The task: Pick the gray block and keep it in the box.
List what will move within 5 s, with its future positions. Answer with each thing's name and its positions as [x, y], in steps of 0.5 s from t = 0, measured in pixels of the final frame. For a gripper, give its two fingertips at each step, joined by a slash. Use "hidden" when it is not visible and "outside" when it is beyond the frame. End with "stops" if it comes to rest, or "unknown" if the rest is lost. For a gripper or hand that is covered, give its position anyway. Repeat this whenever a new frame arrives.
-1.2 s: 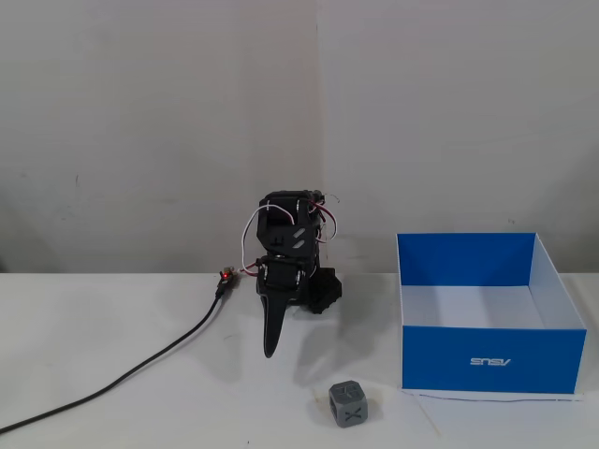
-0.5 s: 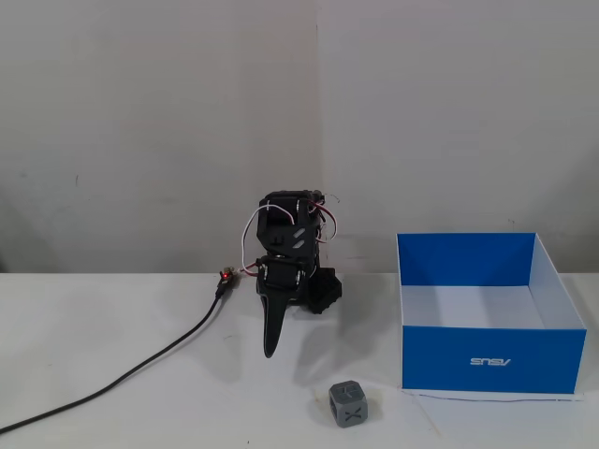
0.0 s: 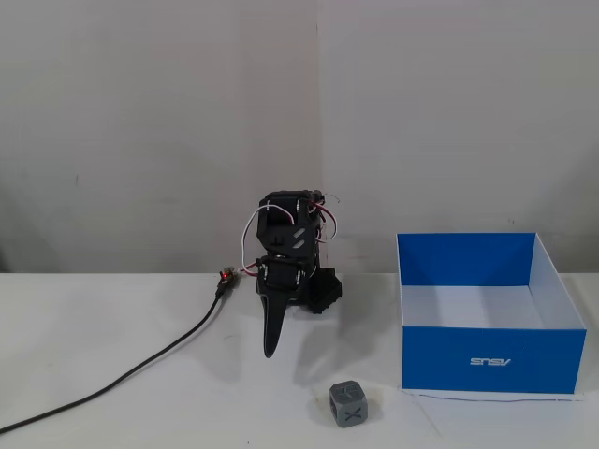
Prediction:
gray block: [348, 404] [348, 404] [348, 404] [348, 404] [342, 399] [333, 392] hidden hidden hidden hidden hidden
gripper: [273, 360]/[273, 360] [275, 360]/[275, 360] [282, 331]/[282, 331] [332, 365]/[356, 388] [331, 398]/[346, 424] [332, 377]/[335, 385] [440, 255]/[463, 253] [412, 297]/[424, 300] [288, 348]/[288, 349] [257, 367]/[257, 367] [267, 356]/[267, 356]

